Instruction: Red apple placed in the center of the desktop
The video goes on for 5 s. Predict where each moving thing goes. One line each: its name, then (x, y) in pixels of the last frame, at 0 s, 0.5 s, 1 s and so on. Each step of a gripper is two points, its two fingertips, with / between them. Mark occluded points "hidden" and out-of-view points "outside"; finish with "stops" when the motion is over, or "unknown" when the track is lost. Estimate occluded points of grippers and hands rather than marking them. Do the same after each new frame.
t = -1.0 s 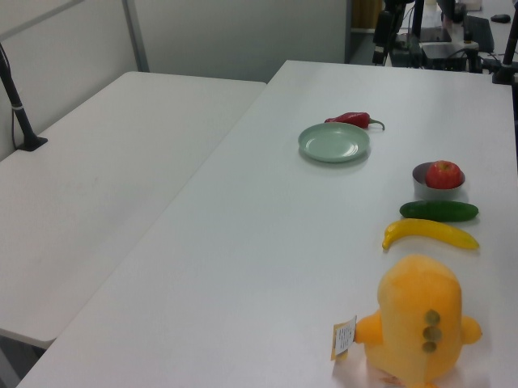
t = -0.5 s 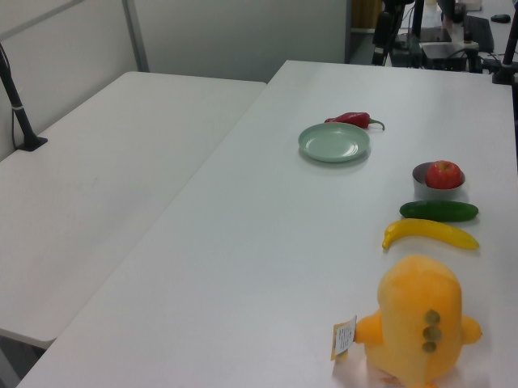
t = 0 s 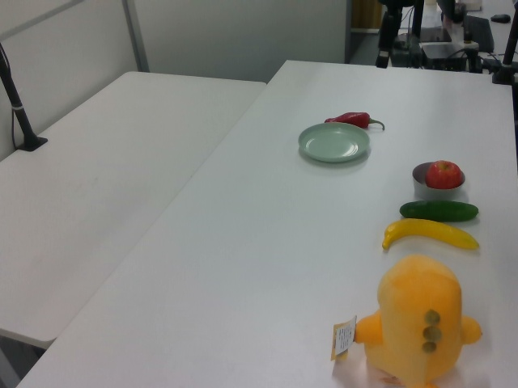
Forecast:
red apple: (444, 177) (444, 177) (444, 177) (444, 177) (444, 177) (443, 177) (443, 174) (449, 142) (432, 106) (396, 97) (349, 128)
gripper: (386, 54)/(380, 67) (413, 75)/(425, 85) (444, 103)/(461, 111) (448, 134)/(465, 146) (438, 150)/(456, 166) (438, 165)/(455, 181) (439, 165)/(453, 178) (447, 132)/(461, 144) (445, 86)/(458, 95) (400, 87)/(404, 97) (354, 116)/(351, 128)

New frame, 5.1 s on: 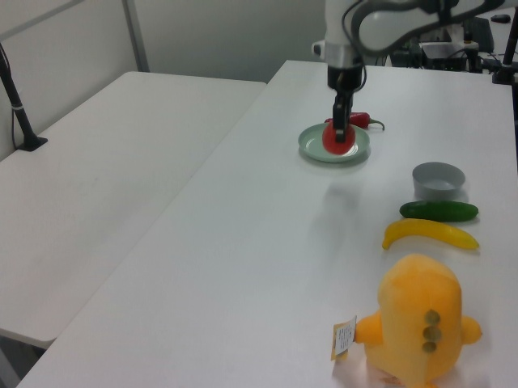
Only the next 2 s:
red apple: (338, 137) (327, 171) (323, 174) stops
gripper: (346, 129)/(342, 141) (333, 162)/(329, 175) (333, 158)/(327, 175) (333, 131)/(326, 149) (382, 61)/(370, 74)

